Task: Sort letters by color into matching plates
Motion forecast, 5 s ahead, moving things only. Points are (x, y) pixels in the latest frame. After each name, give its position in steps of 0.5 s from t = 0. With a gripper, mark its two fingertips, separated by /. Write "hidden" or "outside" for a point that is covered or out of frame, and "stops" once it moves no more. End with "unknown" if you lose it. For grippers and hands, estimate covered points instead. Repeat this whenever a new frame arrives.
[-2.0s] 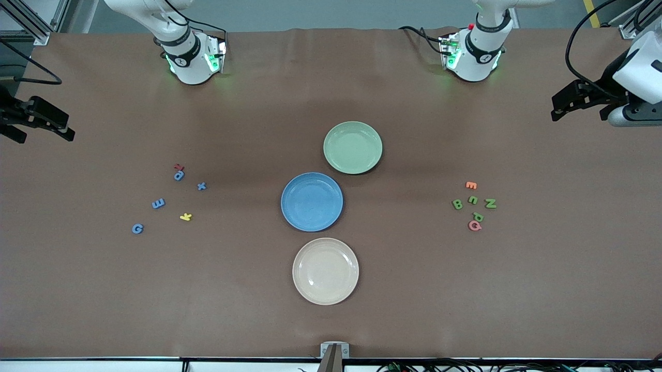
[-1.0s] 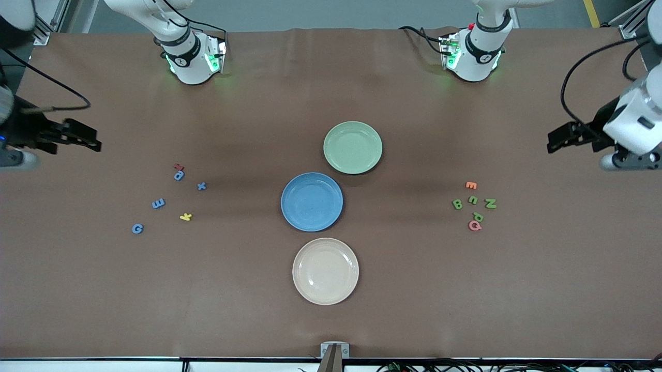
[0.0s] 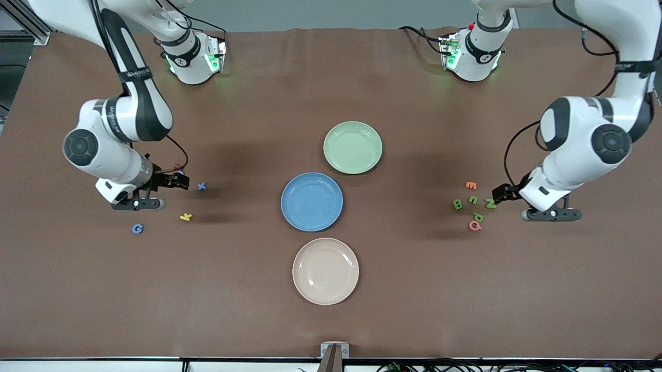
robot's left gripper: (497, 202)/(527, 202) (478, 206)/(503, 212) (474, 211)/(491, 217) (473, 215)/(488, 220) (472, 215)/(487, 220) (473, 214)/(486, 219) (478, 217)/(488, 220) (459, 204)/(469, 208) (411, 182)/(421, 186) (375, 162)/(385, 162) (353, 150)/(362, 147)
robot's right gripper: (157, 188)/(186, 187) (181, 191)/(204, 190) (187, 189)/(207, 189) (189, 187)/(208, 187) (193, 188)/(208, 187) (199, 188)/(207, 188) (203, 187)/(210, 187) (242, 181)/(250, 182) (295, 174)/(302, 176) (313, 180)/(320, 183) (307, 180)/(320, 185)

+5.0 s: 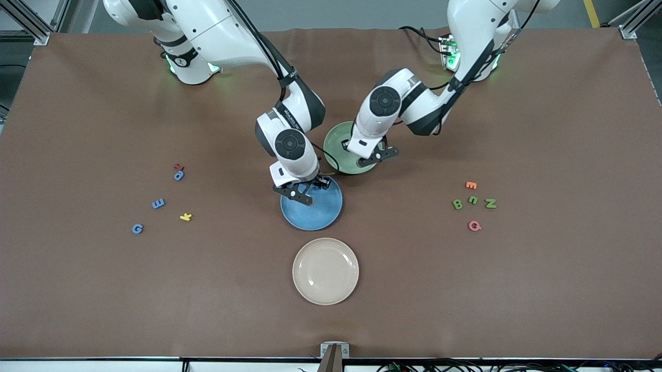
robot's left gripper: (354, 150)/(362, 147) (350, 145)/(358, 142) (349, 144)/(361, 140) (343, 159)/(367, 150) (388, 186)/(411, 175) (435, 203)/(456, 193) (443, 203)/(460, 195) (451, 207)/(467, 200) (453, 209)/(467, 202) (452, 208)/(462, 203) (454, 211)/(461, 207)
robot's right gripper: (307, 180)/(320, 185) (249, 163)/(277, 174) (171, 159)/(202, 163) (148, 174)/(177, 174) (155, 178)/(182, 177) (158, 182)/(181, 182) (165, 179)/(184, 178) (168, 177)/(184, 176) (173, 177)/(183, 176) (174, 177)/(183, 177) (180, 181)/(189, 180)

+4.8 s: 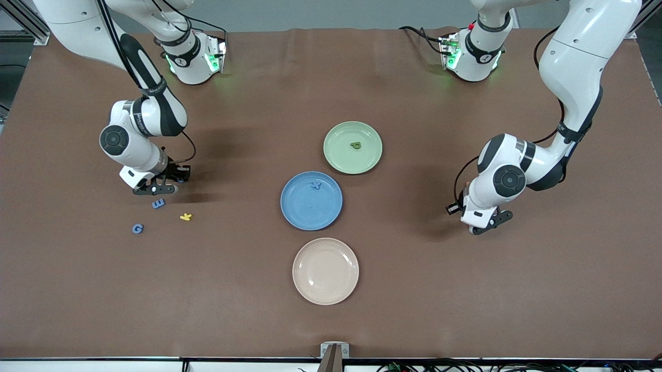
robot's left gripper: (454, 209)/(461, 205) (438, 201)/(446, 198) (388, 172)/(395, 169) (359, 147)/(366, 144) (353, 138)/(360, 135) (353, 141)/(360, 138) (351, 144)/(358, 141) (351, 144)/(357, 141) (351, 144)/(358, 142) (350, 146)/(359, 143) (343, 149)/(366, 140)
robot's right gripper: (177, 179)/(185, 178) (187, 184)/(196, 183) (234, 182)/(244, 183) (280, 182)/(289, 185) (295, 186)/(304, 189) (291, 188)/(304, 193) (270, 177)/(296, 185) (188, 175)/(218, 179) (123, 193)/(154, 188) (130, 206)/(158, 197) (134, 212)/(156, 203)

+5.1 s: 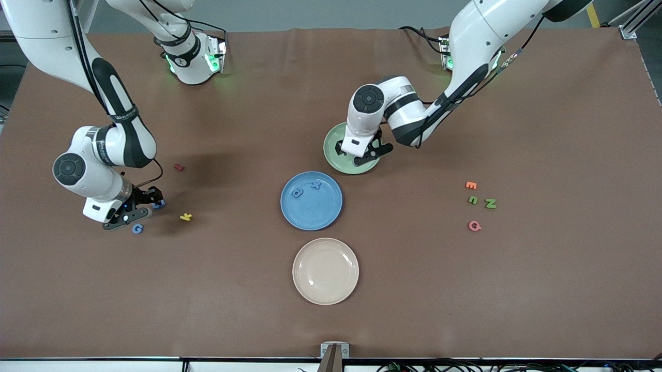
blue letter E: (158, 204) (158, 204) (158, 204) (158, 204) hidden hidden (212, 204) hidden hidden (312, 208) (312, 208)
robot's left gripper: (345, 152)/(368, 142) (368, 173)/(393, 161) (420, 196)/(446, 185) (456, 199)/(482, 194) (465, 197)/(487, 198) (468, 198)/(484, 201) (467, 197)/(481, 201) (466, 198)/(479, 201) (466, 197)/(478, 200) (468, 197)/(478, 200) (471, 199)/(478, 201)
robot's right gripper: (137, 212)/(158, 203) (144, 206)/(165, 198) (148, 204)/(167, 196) (151, 205)/(166, 199) (154, 206)/(165, 201) (156, 209)/(168, 205) (207, 201)/(219, 198) (283, 186)/(295, 187) (307, 199)/(318, 202) (303, 201)/(324, 206) (276, 191)/(305, 196)

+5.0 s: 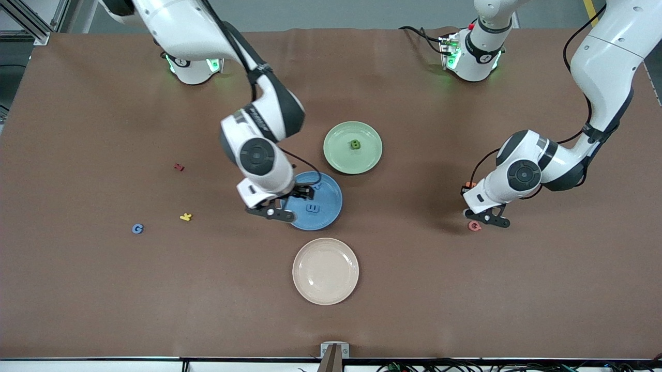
robot's left gripper: (471, 199)/(478, 201) (454, 200)/(462, 202) (408, 183)/(416, 184) (368, 159)/(376, 158) (355, 145)/(362, 144) (353, 142)/(360, 141) (352, 143)/(359, 142) (350, 144)/(358, 143) (348, 147)/(364, 143) (342, 155)/(366, 148) (373, 182)/(400, 174)
robot's right gripper: (277, 191)/(306, 196) (183, 206)/(213, 205) (110, 221)/(141, 216) (106, 229)/(134, 225) (120, 229)/(141, 226) (122, 228)/(142, 225) (125, 230)/(144, 227) (127, 230)/(142, 228) (130, 229)/(142, 228) (132, 230)/(143, 228) (140, 227)/(150, 225)

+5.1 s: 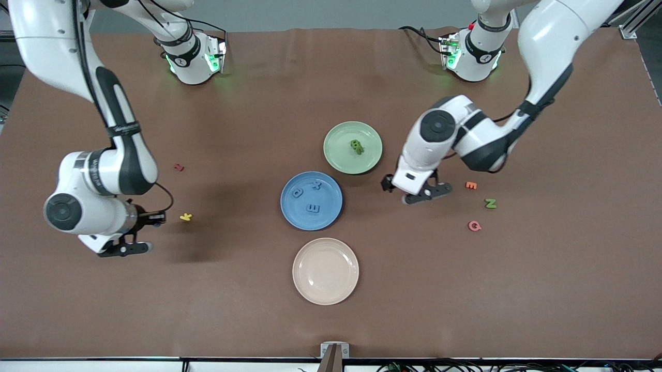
robot's left gripper: (389, 189)/(416, 181) (438, 206)/(466, 199) (481, 206)/(507, 205) (486, 204)/(508, 205) (484, 203)/(504, 205) (486, 203)/(504, 204) (485, 203)/(502, 204) (488, 203)/(498, 204) (483, 209)/(494, 211) (457, 197)/(468, 199) (409, 177)/(420, 177)
robot's right gripper: (150, 222)/(161, 221) (216, 208)/(226, 210) (276, 200)/(286, 204) (314, 199)/(323, 204) (323, 200)/(332, 205) (318, 201)/(332, 208) (296, 180)/(321, 193) (213, 148)/(245, 157) (104, 144)/(139, 143) (61, 141)/(100, 139) (23, 134)/(67, 132)

